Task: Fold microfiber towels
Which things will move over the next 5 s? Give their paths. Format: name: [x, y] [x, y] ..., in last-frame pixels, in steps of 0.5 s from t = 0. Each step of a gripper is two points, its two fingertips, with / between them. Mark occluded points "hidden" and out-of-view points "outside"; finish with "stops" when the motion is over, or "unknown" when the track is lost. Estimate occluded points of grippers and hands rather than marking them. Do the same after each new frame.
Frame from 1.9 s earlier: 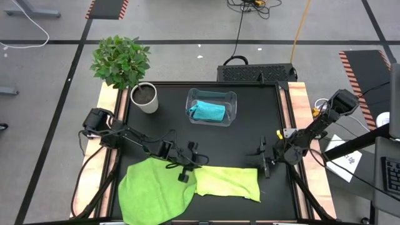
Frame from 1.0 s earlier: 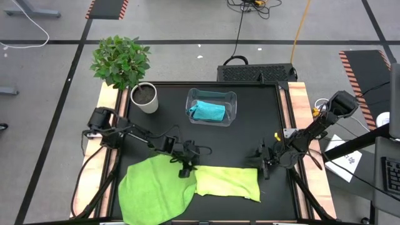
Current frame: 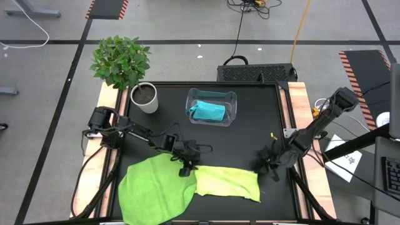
yellow microfiber towel: [227, 182] [227, 182] [227, 182] [227, 182] [227, 182] [228, 181] [229, 179] [232, 176] [230, 175] stops
right gripper: [254, 172]/[252, 165] [259, 174]/[256, 168] [259, 174]/[256, 169] [256, 173]/[255, 170] [254, 174]/[254, 172] [253, 172]/[254, 170] [254, 166]/[254, 164] [255, 164]/[256, 163] [251, 162]/[251, 157] [243, 170]/[241, 163] [234, 178]/[233, 171]

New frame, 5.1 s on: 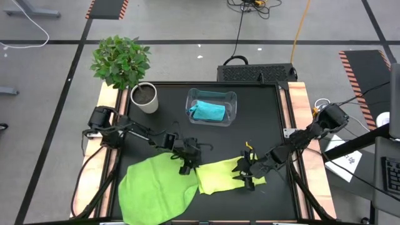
yellow microfiber towel: [230, 174] [231, 171] [231, 166] [232, 163] [233, 165] [233, 166] [232, 165] [230, 164] stops
left gripper: [196, 170]/[199, 167] [196, 175]/[199, 166] [198, 179]/[201, 169] [199, 176]/[203, 168] [198, 167]/[203, 163] [200, 166]/[203, 163] [203, 165]/[205, 164] [203, 166]/[204, 165] [204, 173]/[206, 171] [203, 179]/[205, 178] [203, 181]/[204, 179]
right gripper: [233, 178]/[232, 171] [233, 174]/[233, 168] [234, 168]/[234, 163] [235, 166]/[235, 160] [235, 168]/[235, 162] [234, 169]/[234, 162] [234, 169]/[234, 163] [235, 170]/[235, 164] [241, 165]/[242, 160] [240, 161]/[240, 156] [236, 170]/[238, 165]

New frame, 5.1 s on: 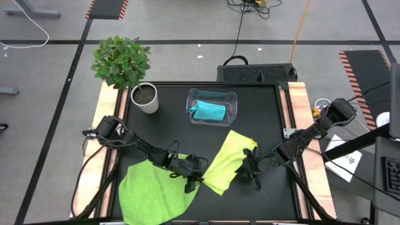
yellow microfiber towel: [229, 162] [229, 167] [227, 171] [225, 174] [223, 178] [222, 174] stops
left gripper: [202, 181]/[204, 179] [206, 192]/[208, 191] [205, 196]/[207, 194] [204, 200]/[206, 198] [203, 204]/[205, 202] [200, 204]/[202, 201] [196, 198]/[199, 193] [205, 189]/[207, 185] [207, 188]/[209, 185] stops
right gripper: [235, 172]/[238, 168] [243, 186]/[244, 179] [241, 179]/[242, 173] [238, 172]/[239, 167] [236, 165]/[236, 161] [234, 163]/[234, 159] [234, 164]/[235, 160] [237, 180]/[239, 176] [230, 194]/[230, 191] [229, 203]/[229, 198] [229, 206]/[230, 201]

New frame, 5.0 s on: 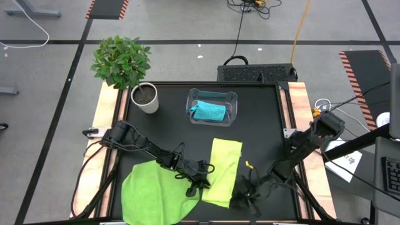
right gripper: [229, 206]/[230, 201] [237, 195]/[238, 189] [232, 199]/[234, 193] [236, 196]/[237, 190] [235, 191]/[237, 186] [234, 194]/[235, 189] [232, 196]/[234, 191] [233, 198]/[234, 192] [235, 197]/[236, 191] [233, 195]/[235, 190] [231, 195]/[233, 191]

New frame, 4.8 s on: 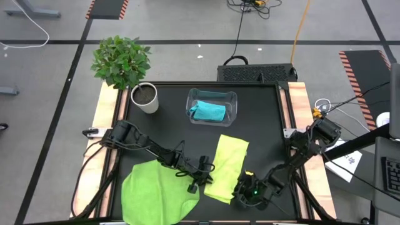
left gripper: [211, 184]/[213, 181] [211, 183]/[213, 180] [211, 183]/[213, 180] [211, 182]/[213, 179] [211, 182]/[213, 179] [211, 182]/[212, 179] [208, 185]/[209, 182] [204, 188]/[206, 184] [200, 185]/[203, 180] [201, 185]/[204, 180] [204, 185]/[206, 181]
right gripper: [232, 194]/[234, 189] [229, 197]/[232, 193] [228, 199]/[231, 195] [229, 202]/[231, 198] [231, 202]/[233, 198] [233, 203]/[234, 198] [236, 209]/[236, 199] [233, 212]/[232, 201] [226, 209]/[226, 200] [224, 208]/[223, 199] [223, 207]/[221, 199]

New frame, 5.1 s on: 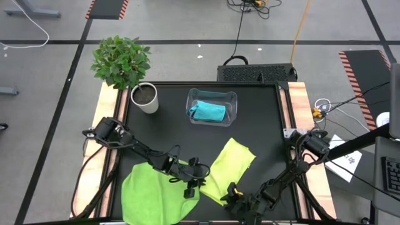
left gripper: [204, 186]/[206, 181] [203, 186]/[205, 182] [202, 187]/[204, 182] [200, 188]/[202, 183] [198, 191]/[201, 184] [198, 193]/[202, 183] [199, 196]/[204, 182] [199, 192]/[205, 184] [200, 186]/[203, 184] [203, 177]/[205, 176] [205, 165]/[207, 163]
right gripper: [223, 207]/[221, 199] [222, 203]/[220, 196] [221, 199]/[220, 194] [221, 196]/[220, 192] [221, 193]/[220, 189] [219, 189]/[218, 185] [217, 183]/[216, 181] [218, 185]/[217, 182] [221, 191]/[220, 188] [222, 190]/[222, 188] [225, 177]/[225, 174]

